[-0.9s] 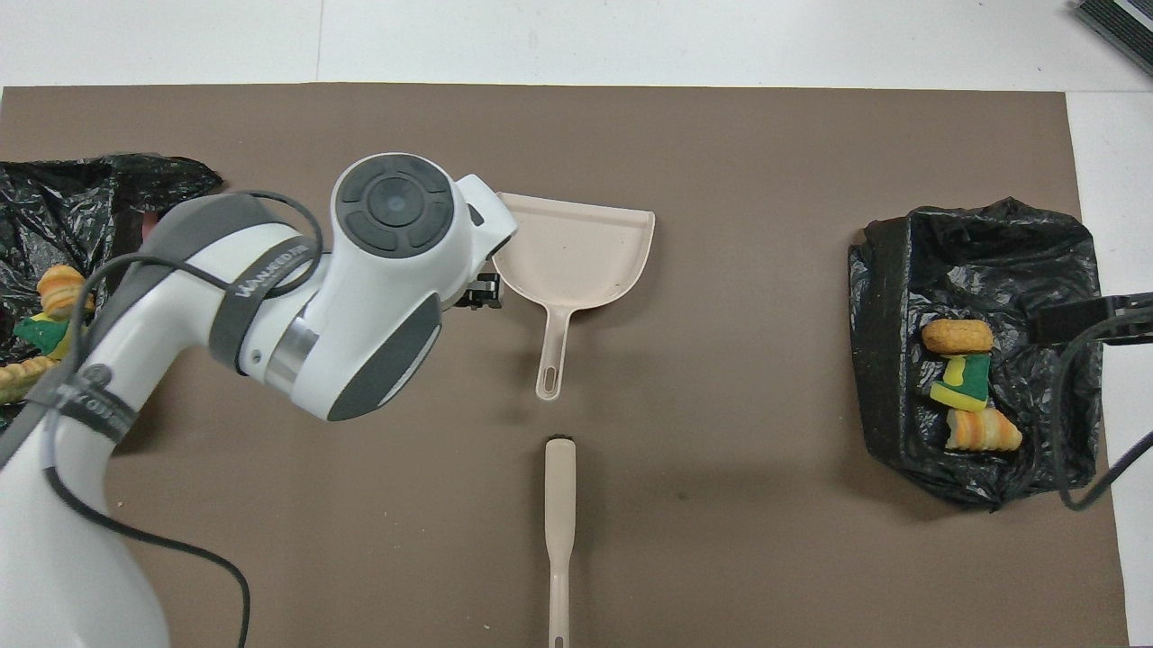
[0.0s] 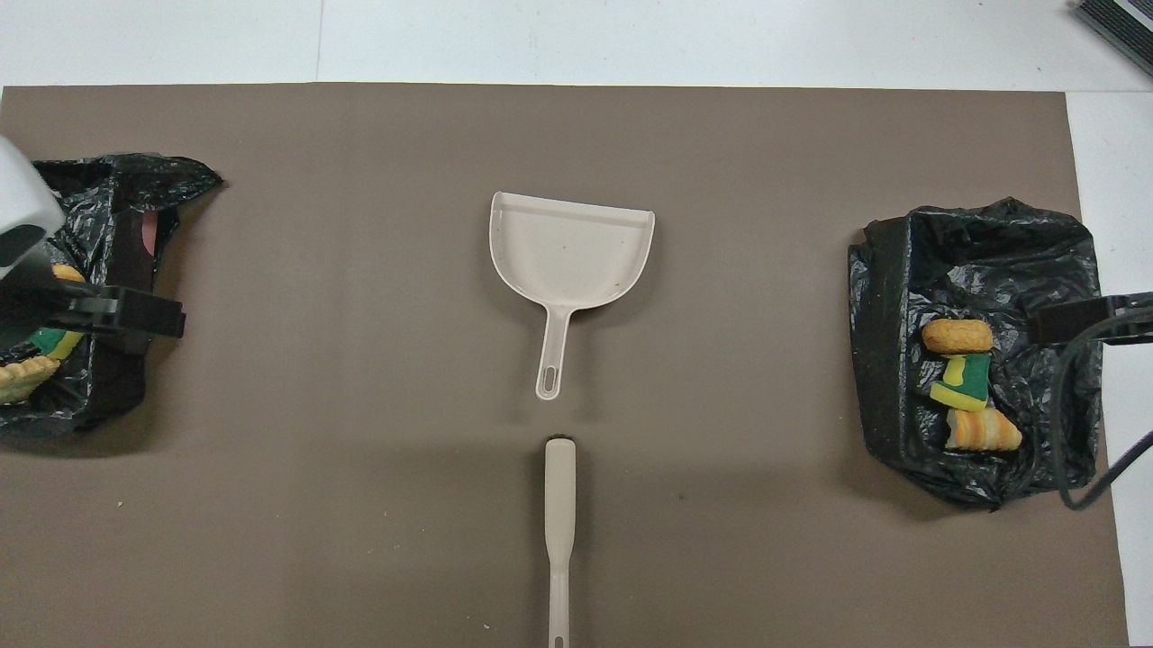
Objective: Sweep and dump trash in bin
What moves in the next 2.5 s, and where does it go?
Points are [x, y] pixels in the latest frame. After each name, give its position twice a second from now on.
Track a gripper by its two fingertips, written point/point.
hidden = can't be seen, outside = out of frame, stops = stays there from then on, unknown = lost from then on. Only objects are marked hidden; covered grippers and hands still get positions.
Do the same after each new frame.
robot's left gripper: [174, 322]/[71, 314] [64, 314]/outside [56, 301]/outside [76, 305]/outside stops

